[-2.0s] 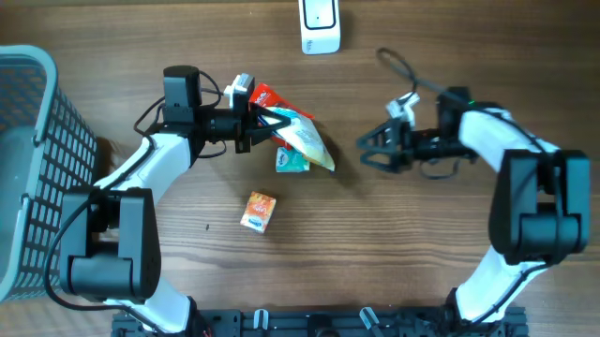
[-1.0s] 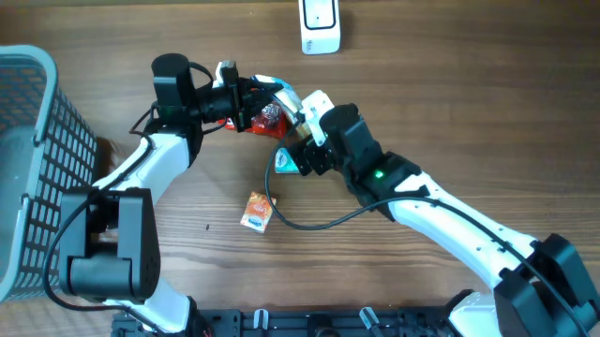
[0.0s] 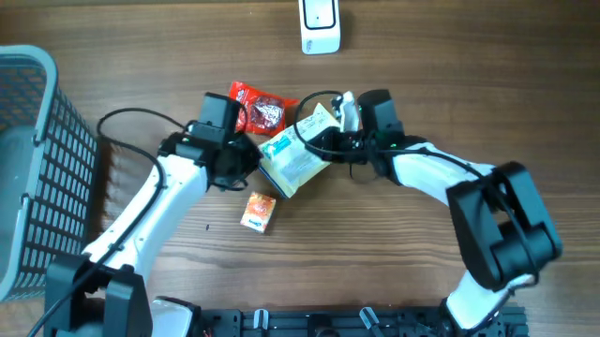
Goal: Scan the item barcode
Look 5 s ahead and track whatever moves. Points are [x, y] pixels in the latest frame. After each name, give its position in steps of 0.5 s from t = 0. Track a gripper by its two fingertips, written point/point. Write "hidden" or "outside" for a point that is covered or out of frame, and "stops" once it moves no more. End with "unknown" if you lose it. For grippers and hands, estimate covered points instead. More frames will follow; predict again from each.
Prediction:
large pale yellow snack bag: [300, 151] [307, 151] [307, 151] [307, 151] [307, 151] [341, 150] [390, 149] [419, 151] [411, 122] [390, 95] [372, 132]
red candy packet: [260, 109] [255, 108] [255, 108] [256, 109] [256, 109] [255, 107] [253, 106] [251, 104] [250, 102] stops
small teal tissue pack: hidden hidden hidden hidden hidden hidden hidden [310, 166] hidden [273, 139] [273, 139]
robot's left gripper: [249, 166]/[256, 160] [276, 165]/[276, 165] [280, 182]/[280, 182] [193, 186]/[229, 154] [187, 197]/[223, 163] [187, 200]/[222, 166] [202, 189]/[237, 157] [336, 182]/[351, 177] [264, 148]/[274, 141] [214, 169]/[253, 143] [213, 172]/[252, 146]
robot's right gripper: [306, 146]/[306, 146] [368, 132]/[368, 132] [351, 135]/[377, 148] [358, 163]/[383, 188] [301, 158]/[327, 179] [310, 158]/[312, 160] [392, 140]/[393, 140] [430, 159]/[431, 160] [420, 161]/[421, 162] [425, 104]/[426, 104] [357, 130]/[405, 120]

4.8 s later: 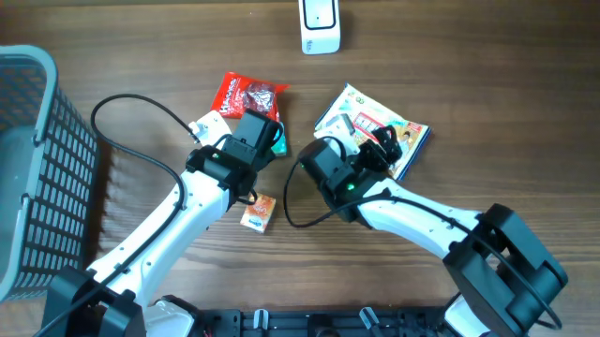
large pale yellow snack bag: [372, 132] [372, 132] [370, 135] [367, 139] [356, 134] [322, 26] [364, 26] [435, 59] [507, 92] [550, 111] [550, 111]
small orange tissue pack: [258, 212] [258, 212] [258, 212] [258, 212] [258, 212] [258, 212] [258, 212] [258, 212] [258, 212] [270, 204] [287, 192]
robot's left gripper: [213, 171]/[252, 145] [234, 180]/[272, 155] [238, 182]/[276, 157] [238, 182]/[276, 157] [238, 182]/[276, 157] [238, 182]/[276, 157] [238, 182]/[276, 157] [238, 182]/[276, 157] [238, 182]/[276, 157] [223, 227]/[264, 207] [328, 200]/[346, 201]
robot's right gripper: [357, 151]/[390, 131] [413, 99]/[446, 109] [395, 115]/[423, 122] [367, 139]/[388, 136] [372, 136]/[372, 136] [338, 32]/[338, 33] [373, 33]/[373, 33] [565, 117]/[567, 123] outside [346, 136]/[380, 151] [347, 141]/[380, 157]

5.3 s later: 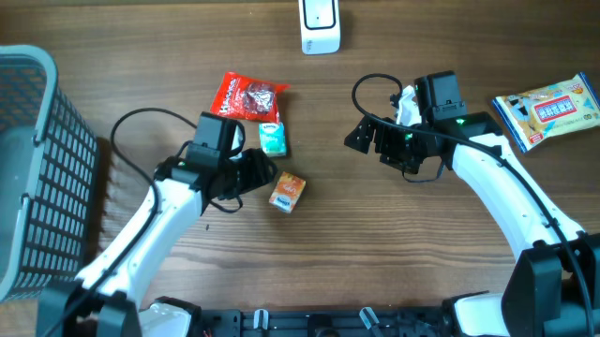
small orange tissue pack: [287, 192] [321, 209] [322, 208] [344, 191] [365, 175] [365, 171] [360, 157] [346, 143] [366, 90] hidden hidden
robot's left gripper: [253, 179]/[275, 169] [345, 193]/[356, 191] [283, 210]/[283, 210] [335, 181]/[336, 180] [261, 186]/[289, 159] stops
robot's right gripper: [346, 142]/[379, 158] [346, 147]/[380, 162] [347, 157]/[382, 169] [348, 161]/[383, 173] [364, 163]/[390, 199] [364, 176]/[372, 197] [363, 149]/[364, 149] [346, 146]/[346, 146] [374, 5]/[376, 5] outside [542, 60]/[543, 59]

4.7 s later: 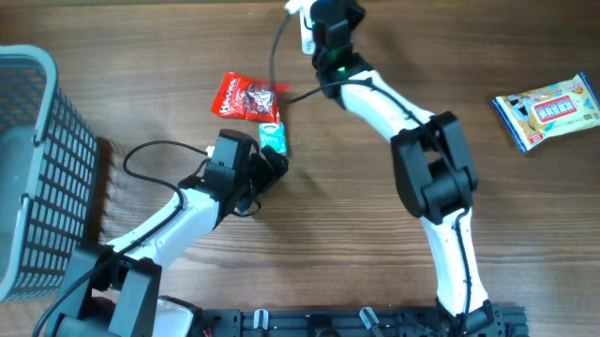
small teal tissue pack: [273, 139] [273, 139] [273, 139] [273, 139] [273, 139] [301, 163] [309, 170] [309, 172] [316, 172] [329, 173] [337, 174]
robot's left gripper: [258, 188]/[286, 162] [256, 188]/[285, 161] [256, 188]/[285, 161] [254, 174]/[282, 148] [256, 143]/[266, 133] [296, 165]/[296, 165] [278, 169]/[298, 143] [265, 169]/[279, 133] [264, 168]/[278, 133] [264, 168]/[278, 133] [286, 169]/[294, 159]
robot's right gripper: outside [555, 101]/[581, 103] outside [401, 71]/[431, 87] [343, 114]/[375, 127] [341, 123]/[373, 134] [315, 159]/[340, 169] [310, 172]/[318, 175] [325, 147]/[325, 148] [347, 166]/[348, 167] [344, 178]/[381, 188]

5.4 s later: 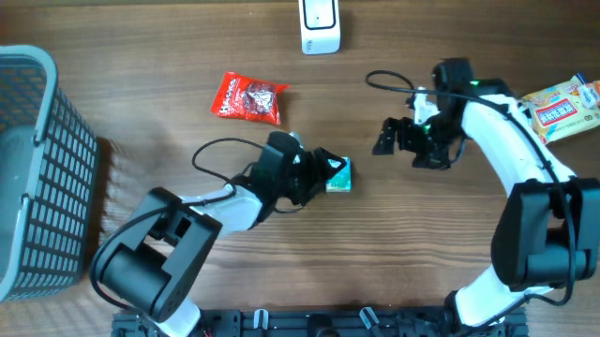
small teal tissue pack: [337, 174] [337, 174] hidden hidden hidden [282, 201] [284, 204] [302, 210] [299, 195] [284, 178] [296, 194]
robot's left gripper: [325, 183]/[344, 165] [328, 175]/[328, 175] [275, 180]/[275, 180] [261, 188]/[262, 188] [289, 194]/[306, 195] [176, 162]/[214, 132] [145, 172]/[178, 136] stops
robot's right gripper: [373, 152]/[410, 164] [379, 149]/[415, 162] [378, 145]/[414, 157] [367, 148]/[403, 158] [373, 152]/[409, 164] [281, 164]/[321, 157] [253, 196]/[279, 193] [291, 204]/[305, 202] [305, 190]/[305, 190] [286, 183]/[286, 184] [334, 175]/[359, 184]

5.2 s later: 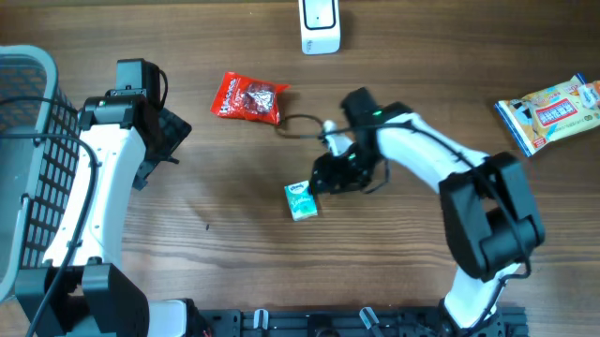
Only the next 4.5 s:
small teal tissue pack: [301, 200] [298, 201] [294, 189] [296, 158] [301, 117] [352, 85] [351, 63] [380, 30] [445, 32] [484, 33]
robot's right gripper: [310, 191]/[330, 190] [296, 199]/[311, 198] [302, 186]/[303, 186] [304, 154]/[304, 155] [311, 116]/[311, 117] [360, 90]/[360, 90] [352, 76]/[352, 76] outside [323, 10]/[324, 9] [526, 95]/[527, 95]

